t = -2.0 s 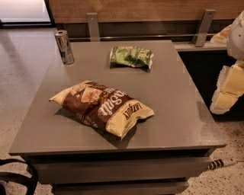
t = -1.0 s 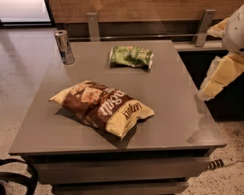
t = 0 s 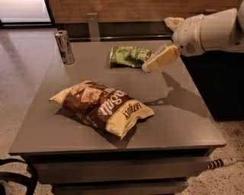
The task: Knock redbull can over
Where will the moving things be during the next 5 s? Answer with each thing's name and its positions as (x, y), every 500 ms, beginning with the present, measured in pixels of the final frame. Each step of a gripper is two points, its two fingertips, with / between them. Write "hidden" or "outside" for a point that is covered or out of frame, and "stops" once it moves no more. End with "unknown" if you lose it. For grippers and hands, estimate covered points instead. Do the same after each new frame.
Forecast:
robot gripper with yellow fingers: (144, 68)/(165, 20) (135, 62)/(158, 19) (126, 56)/(151, 17) (110, 57)/(134, 21) (96, 58)/(118, 26) (85, 57)/(107, 27) (74, 56)/(96, 28) (66, 55)/(88, 29) (62, 54)/(85, 29) (61, 54)/(85, 30) (58, 55)/(82, 31)

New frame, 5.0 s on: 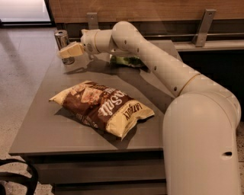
silver and blue Red Bull can: (64, 47) (65, 47) (65, 47) (63, 47) (63, 48) (65, 46) (70, 43) (76, 41) (79, 42) (79, 46) (76, 52)
robot gripper with yellow fingers: (58, 55)/(82, 31) (56, 54)/(76, 34) (59, 50)/(66, 40) (58, 49)/(64, 41) (57, 49)/(63, 41) (59, 48)/(65, 40) (65, 46)/(69, 38) (71, 45)/(75, 38) (74, 46)/(77, 39) (74, 50)/(78, 42) (72, 57)/(75, 48)

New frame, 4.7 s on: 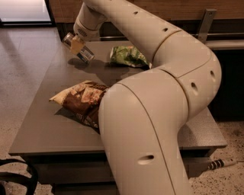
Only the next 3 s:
silver and blue Red Bull can: (78, 48) (75, 54) (72, 57) (70, 58) (68, 59) stops
robot gripper with yellow fingers: (74, 52)/(77, 44) (71, 59)/(74, 50) (68, 62)/(72, 53) (66, 64)/(70, 54) (64, 66)/(68, 56) (62, 70)/(70, 53) (60, 74)/(71, 50)

